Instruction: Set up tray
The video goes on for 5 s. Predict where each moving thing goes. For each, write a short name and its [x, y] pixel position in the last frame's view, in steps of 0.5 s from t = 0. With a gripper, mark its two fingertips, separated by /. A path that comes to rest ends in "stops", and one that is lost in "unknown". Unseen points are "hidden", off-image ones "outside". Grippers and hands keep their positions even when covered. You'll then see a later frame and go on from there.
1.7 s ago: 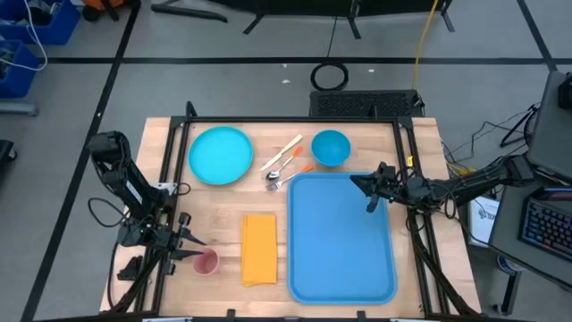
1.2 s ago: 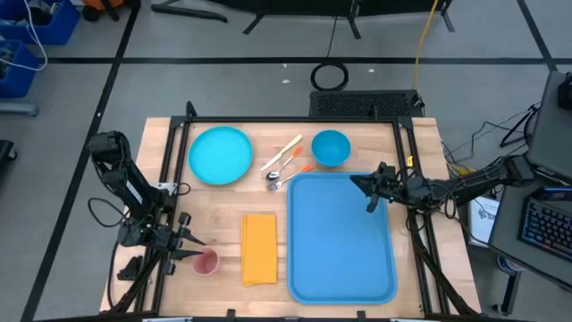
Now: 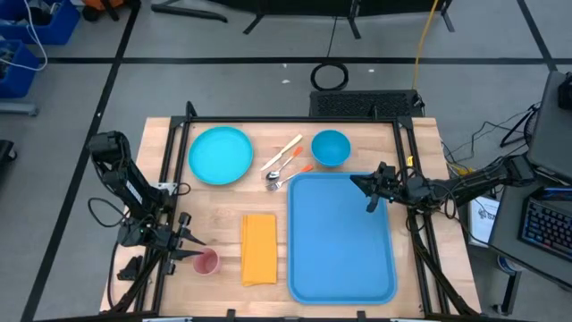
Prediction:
robot's left gripper: [205, 247]/[203, 255] [207, 245]/[205, 253] [221, 223]/[221, 231] [225, 216]/[225, 222] [226, 211]/[227, 218] [230, 201]/[231, 206] [249, 196]/[252, 201] [239, 176]/[243, 180] [232, 174]/[237, 179] stops
robot's right gripper: [351, 178]/[351, 178] [352, 176]/[352, 176] [351, 178]/[351, 178] [348, 184]/[348, 184] [336, 194]/[336, 192] [330, 200]/[330, 196] [330, 200]/[330, 196] [331, 205]/[331, 201] stops

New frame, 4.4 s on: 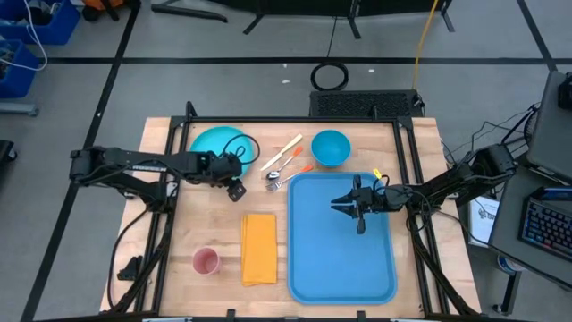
teal plate: [220, 155] [220, 155] [220, 155] [221, 154] [221, 153] [230, 154] [249, 164] [272, 178] [299, 201] [313, 217] [322, 224]
robot's left gripper: [232, 174]/[241, 184] [231, 173]/[239, 183] [231, 171]/[238, 180] [234, 175]/[237, 179] [236, 176]/[236, 176] [243, 180]/[243, 180] [261, 192]/[261, 192] [273, 211]/[273, 211] [292, 233]/[292, 233] [302, 249]/[302, 250] [308, 255]/[308, 255]
robot's right gripper: [331, 205]/[331, 201] [331, 205]/[331, 201] [331, 205]/[331, 201] [331, 205]/[331, 201] [331, 205]/[331, 201] [331, 203]/[331, 200] [331, 203]/[331, 199] [338, 212]/[337, 208] [344, 216]/[343, 212] [352, 221]/[351, 216] [352, 221]/[351, 217]

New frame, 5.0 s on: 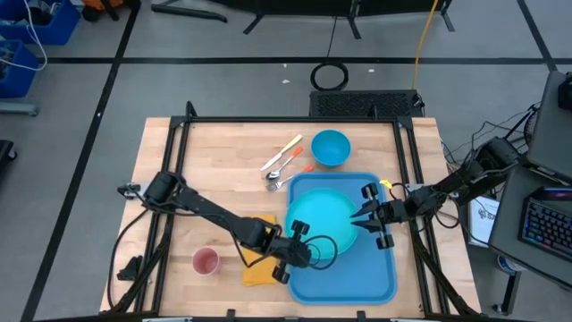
teal plate: [322, 224] [331, 233] [335, 233] stops
robot's left gripper: [308, 255]/[308, 255] [312, 261]/[312, 261] [315, 263]/[315, 263] [318, 262]/[317, 262] [319, 262]/[319, 263] [321, 261]/[319, 266] [323, 259]/[319, 267] [311, 240]/[308, 248] [297, 236]/[295, 242] [289, 233]/[289, 234] [264, 216]/[264, 217]
robot's right gripper: [352, 221]/[351, 217] [352, 221]/[350, 217] [351, 221]/[350, 217] [350, 221]/[349, 217] [350, 222]/[349, 218] [350, 222]/[349, 218] [350, 222]/[348, 218] [350, 222]/[348, 218] [342, 209]/[341, 205] [333, 203]/[333, 199] [327, 192]/[328, 189]

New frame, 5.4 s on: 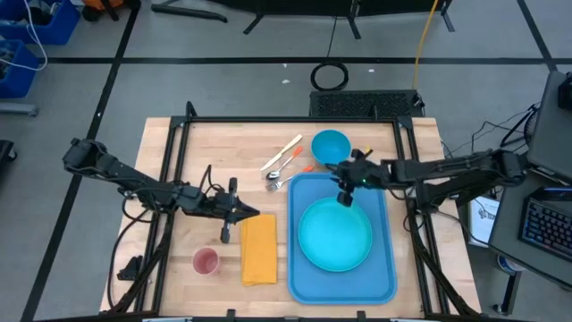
blue bowl: [331, 148] [331, 148] [331, 148] [332, 148] [337, 149] [335, 156] [330, 182] [329, 206] [333, 217] [336, 224] [336, 228]
robot's right gripper: [330, 176]/[332, 172] [331, 173]/[334, 161] [331, 168]/[334, 157] [330, 167]/[331, 161] [330, 163]/[330, 163] [332, 173]/[332, 173] [330, 204]/[330, 204] [332, 229]/[332, 229] [336, 243]/[336, 243] [336, 252]/[336, 252] [338, 254]/[338, 254]

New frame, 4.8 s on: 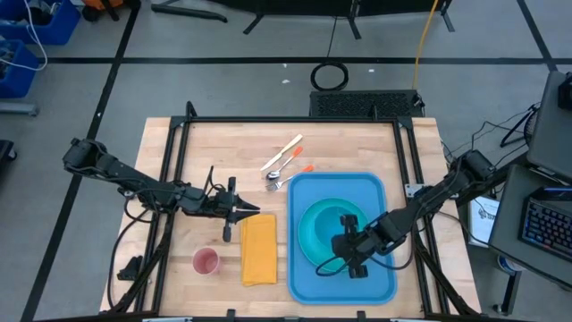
robot's left gripper: [261, 210]/[261, 213] [261, 210]/[260, 213] [261, 210]/[260, 213] [261, 210]/[260, 213] [258, 215]/[258, 217] [243, 225]/[243, 227] [233, 235]/[235, 243] [220, 249]/[223, 258] [214, 259]/[217, 269] [212, 264]/[215, 275] [211, 266]/[214, 277]
robot's right gripper: [338, 251]/[338, 251] [339, 254]/[339, 253] [338, 257]/[338, 252] [332, 251]/[331, 242] [326, 239]/[326, 228] [324, 233]/[324, 222] stops

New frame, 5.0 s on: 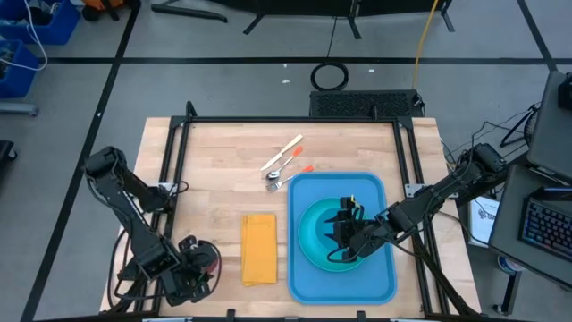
pink cup: [206, 261] [206, 261] [211, 259] [218, 251] [233, 238] [251, 211] [271, 197] [288, 185] [294, 181] [297, 185] [299, 187]
robot's left gripper: [211, 266]/[214, 277] [212, 270]/[213, 274] [219, 272]/[219, 272] [226, 263]/[226, 263] [241, 249]/[241, 249] [257, 223]/[257, 223] [272, 201]/[272, 201] [287, 193]/[287, 193] [294, 189]/[294, 189] [297, 193]/[297, 193] [299, 197]/[299, 197]

